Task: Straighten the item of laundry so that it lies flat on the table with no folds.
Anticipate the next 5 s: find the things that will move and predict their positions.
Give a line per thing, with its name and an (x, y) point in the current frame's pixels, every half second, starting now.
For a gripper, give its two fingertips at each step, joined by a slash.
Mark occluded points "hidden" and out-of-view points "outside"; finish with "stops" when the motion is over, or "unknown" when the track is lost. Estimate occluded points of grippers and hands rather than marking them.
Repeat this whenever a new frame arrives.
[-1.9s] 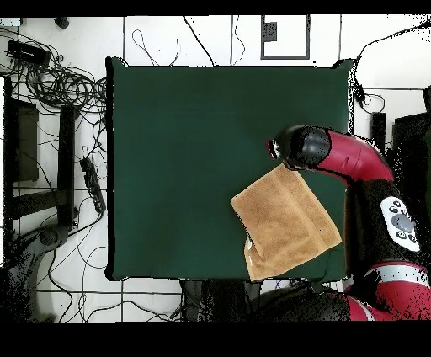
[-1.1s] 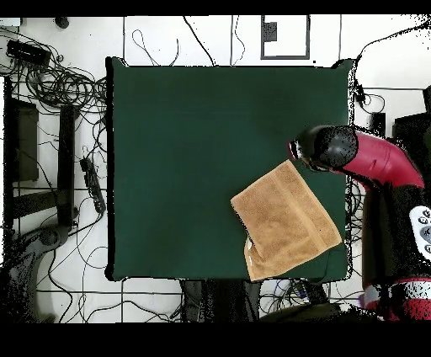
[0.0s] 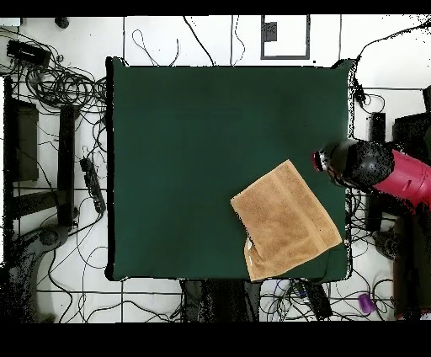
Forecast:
gripper: (322, 156)/(337, 152) (314, 165)/(328, 161) (305, 170)/(319, 166) (295, 173)/(308, 169) (282, 176)/(294, 172) (273, 175)/(286, 172) (265, 180)/(277, 177) (266, 179)/(277, 175) (266, 179)/(278, 175) (274, 174)/(277, 173) (276, 173)/(276, 173)

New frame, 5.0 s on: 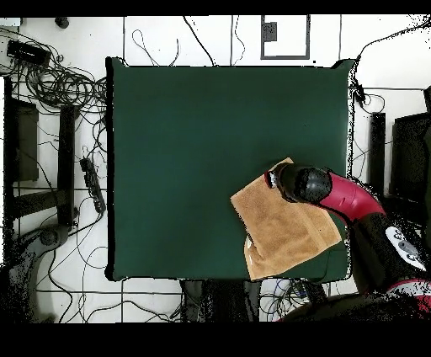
orange towel: (281, 218) (281, 218) (281, 218) (281, 218) (281, 218) (281, 218) (281, 218) (281, 217) (281, 214) (280, 204) (279, 189)
gripper: (276, 173)/(276, 173) (276, 173)/(276, 173) (276, 172)/(276, 172) (276, 172)/(276, 172) (275, 171)/(275, 171) (275, 171)/(275, 171) (276, 171)/(276, 171) (275, 170)/(275, 170) (275, 168)/(275, 168) (272, 156)/(272, 156) (270, 140)/(270, 140)

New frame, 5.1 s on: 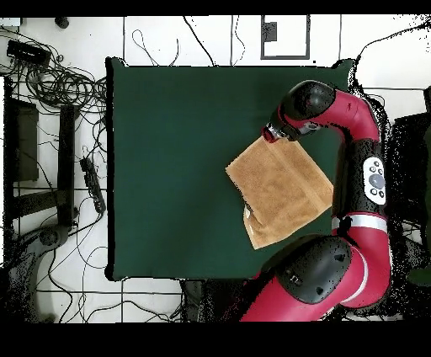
orange towel: (279, 187) (279, 178) (279, 178) (279, 174) (280, 166) (281, 162) (281, 160) (283, 157) stops
gripper: (270, 142)/(270, 142) (269, 131)/(269, 131) (269, 129)/(269, 129) (270, 126)/(270, 126) (275, 118)/(275, 118) (281, 113)/(281, 113) (285, 109)/(285, 109) (287, 107)/(289, 105) (287, 111)/(294, 102) (286, 110)/(293, 100) (305, 105)/(312, 92)

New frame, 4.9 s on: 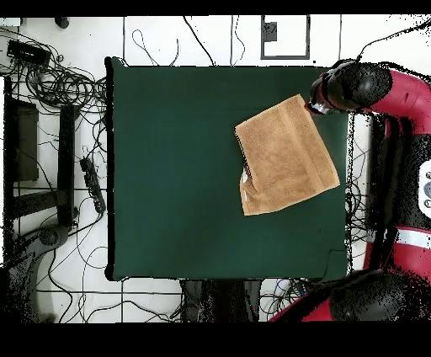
gripper: (309, 105)/(316, 92) (327, 101)/(338, 87) (328, 107)/(342, 97) (315, 127)/(329, 119) (305, 143)/(319, 136) (298, 157)/(311, 151) (294, 164)/(307, 159) (291, 167)/(305, 163) (287, 168)/(300, 165) (277, 172)/(290, 169) (259, 174)/(272, 172)

